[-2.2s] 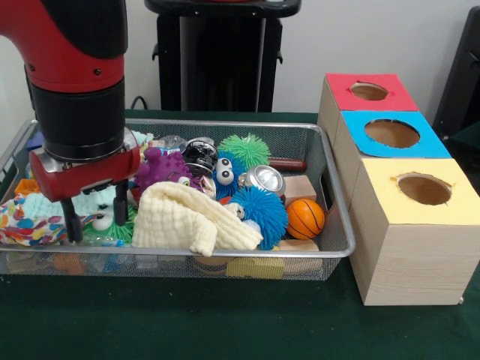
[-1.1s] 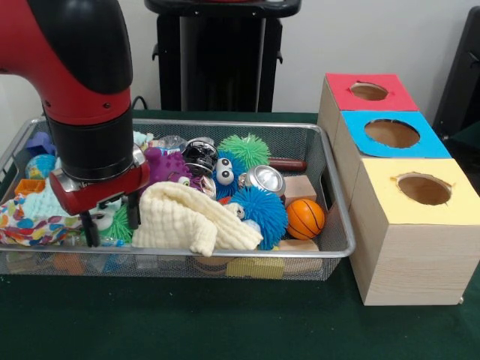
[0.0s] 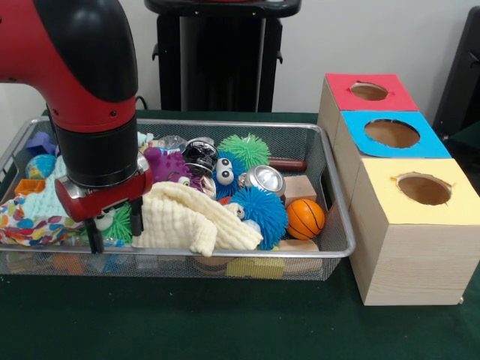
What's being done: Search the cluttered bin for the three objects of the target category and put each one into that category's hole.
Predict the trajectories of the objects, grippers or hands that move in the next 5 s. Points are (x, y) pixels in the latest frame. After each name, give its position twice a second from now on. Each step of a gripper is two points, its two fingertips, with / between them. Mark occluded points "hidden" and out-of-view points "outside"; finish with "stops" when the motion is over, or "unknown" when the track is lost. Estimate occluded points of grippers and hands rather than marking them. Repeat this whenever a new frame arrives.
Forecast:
crushed clear plastic bottle: (97, 253) (97, 253) (97, 253) (97, 253) (97, 253) (97, 253) (97, 253) (97, 253) (100, 253) (102, 253) (107, 253)
gripper: (129, 238)/(101, 252) (129, 238)/(101, 252) (129, 238)/(101, 252) (128, 238)/(101, 252) (125, 237)/(98, 250) (109, 228)/(81, 240) (101, 219)/(74, 231) (103, 221)/(77, 233) (104, 229)/(77, 241) (107, 231)/(81, 243) (111, 227)/(85, 239)

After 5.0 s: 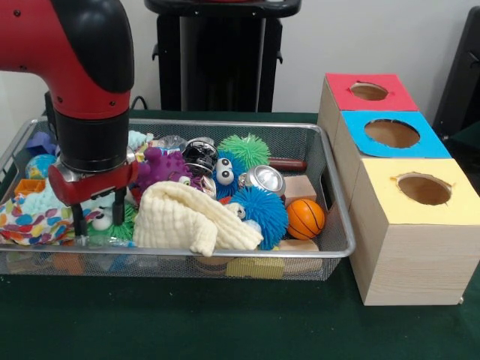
crushed clear plastic bottle: (107, 253) (109, 252) (111, 252) (116, 252) (127, 253) (141, 253) (152, 252) (162, 252) (171, 252) (182, 254) (185, 254)
cream cloth: (190, 220) (190, 220) (191, 219) (192, 219) (198, 219) (206, 218) (208, 217) (210, 215) (212, 214) stops
blue spiky ball with eyes: (257, 218) (257, 218) (258, 218) (260, 217) (266, 216) (273, 214) stops
gripper: (111, 227)/(85, 239) (113, 225)/(87, 236) (117, 223)/(91, 235) (124, 224)/(98, 237) (130, 226)/(104, 240) (148, 226)/(122, 241) (155, 224)/(130, 239) (166, 224)/(141, 239) (180, 221)/(156, 237) (204, 218)/(181, 235) (210, 202)/(187, 218)

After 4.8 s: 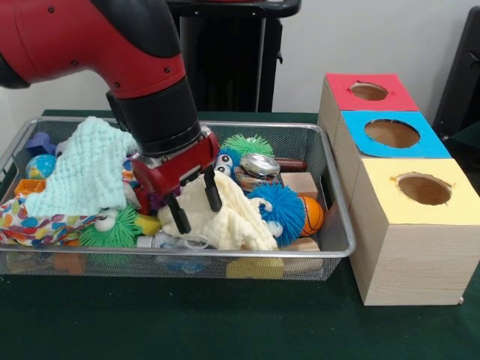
gripper: (213, 213)/(191, 230) (202, 171)/(179, 187) (209, 162)/(186, 177) (228, 181)/(214, 199) (218, 184)/(220, 204) (224, 185)/(232, 203) (216, 196)/(222, 215) (201, 210)/(204, 230) (191, 223)/(193, 244) (173, 228)/(173, 249) (166, 230)/(163, 252)

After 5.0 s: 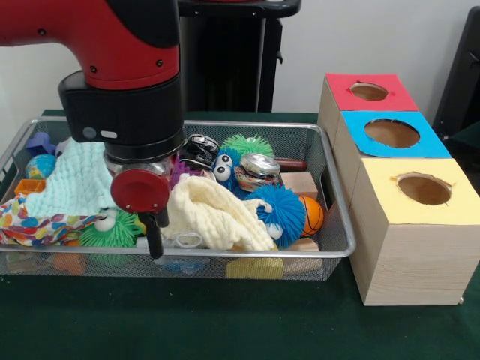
crushed clear plastic bottle: (183, 254) (183, 254) (183, 254) (183, 254) (183, 254) (183, 254) (183, 254) (182, 253) (179, 250) (177, 241) (187, 210)
gripper: (166, 230)/(163, 252) (180, 224)/(178, 247) (175, 223)/(173, 246) (172, 224)/(170, 247) (178, 225)/(176, 248) (178, 225)/(176, 248) (182, 233)/(180, 256) (195, 235)/(194, 257) (195, 242)/(195, 248) (193, 236)/(192, 242) (206, 193)/(206, 198)

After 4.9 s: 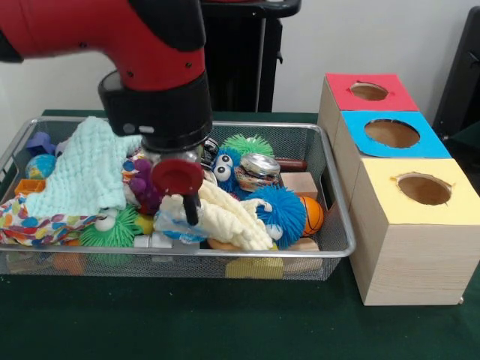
crushed clear plastic bottle: (181, 223) (212, 157) (294, 135) (345, 116) (362, 96) (373, 83) (387, 94) (396, 114) (397, 124) hidden hidden
gripper: (200, 209)/(200, 214) (237, 132)/(238, 136) (308, 110)/(309, 114) (377, 103)/(379, 106) (386, 78)/(387, 80) (397, 65)/(398, 68) (412, 76)/(413, 78) (419, 98)/(421, 101) (422, 109)/(423, 112) (416, 112)/(420, 122) (409, 100)/(412, 111)

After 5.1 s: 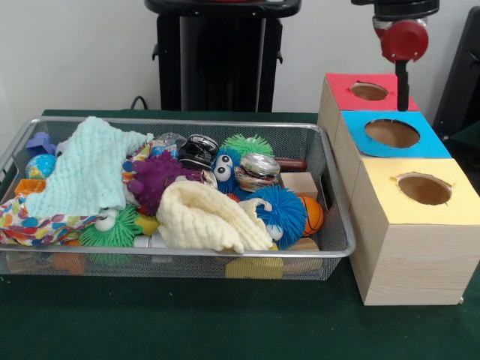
gripper: (405, 97)/(407, 107) (354, 89)/(350, 101) (258, 111)/(243, 122) (169, 119)/(149, 131) (143, 133)/(122, 145) (163, 140)/(147, 153) (153, 137)/(137, 150) (149, 133)/(135, 145) (163, 136)/(152, 148) (179, 142)/(171, 154) (187, 140)/(179, 151)

